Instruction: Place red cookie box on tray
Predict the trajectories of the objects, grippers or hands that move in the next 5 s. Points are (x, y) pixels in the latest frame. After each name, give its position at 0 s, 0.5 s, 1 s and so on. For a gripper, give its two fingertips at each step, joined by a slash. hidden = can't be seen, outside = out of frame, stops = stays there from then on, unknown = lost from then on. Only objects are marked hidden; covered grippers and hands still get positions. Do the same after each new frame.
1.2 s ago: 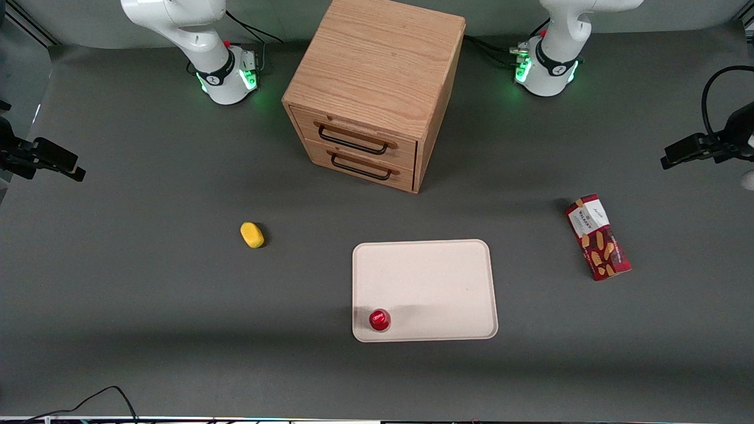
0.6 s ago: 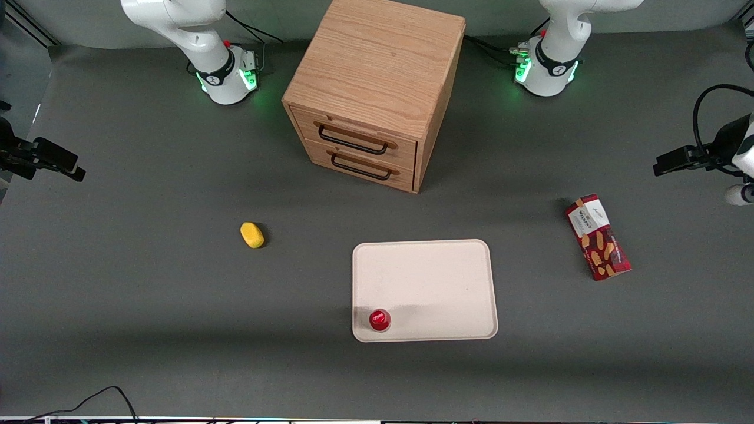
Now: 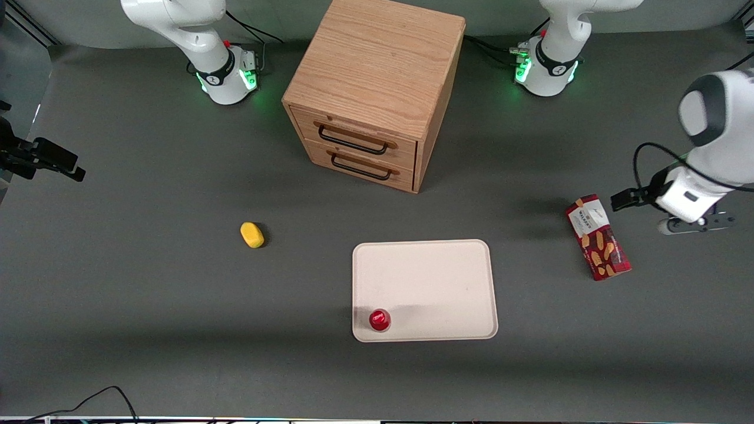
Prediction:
red cookie box: (598, 238) (598, 238) (599, 238) (602, 233) (613, 215) (628, 191) (510, 244) (481, 280) (468, 286) stops
gripper: (615, 207)/(653, 202) (593, 230)/(625, 225) (586, 242)/(609, 237) (596, 244)/(601, 243) (630, 206)/(635, 205) (633, 192)/(639, 191) (501, 254)/(505, 252) (480, 291)/(484, 290) (466, 292)/(470, 291) (469, 289)/(490, 281) (484, 251)/(521, 235)

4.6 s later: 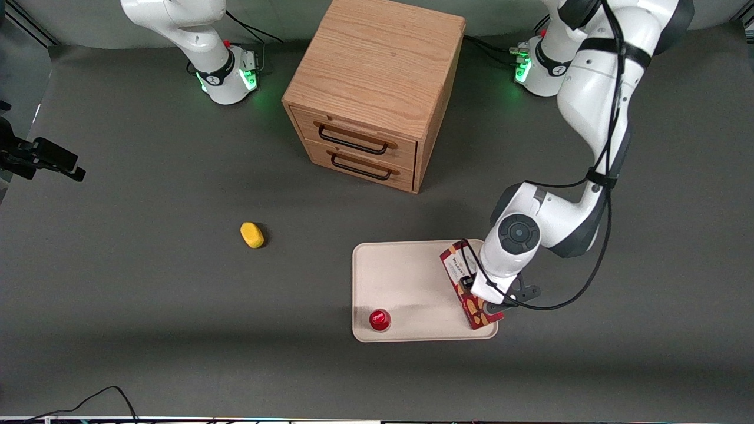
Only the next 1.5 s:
gripper: (471, 287)/(495, 277) (489, 249)/(526, 234) (571, 231)/(615, 223) (623, 173)/(670, 169)

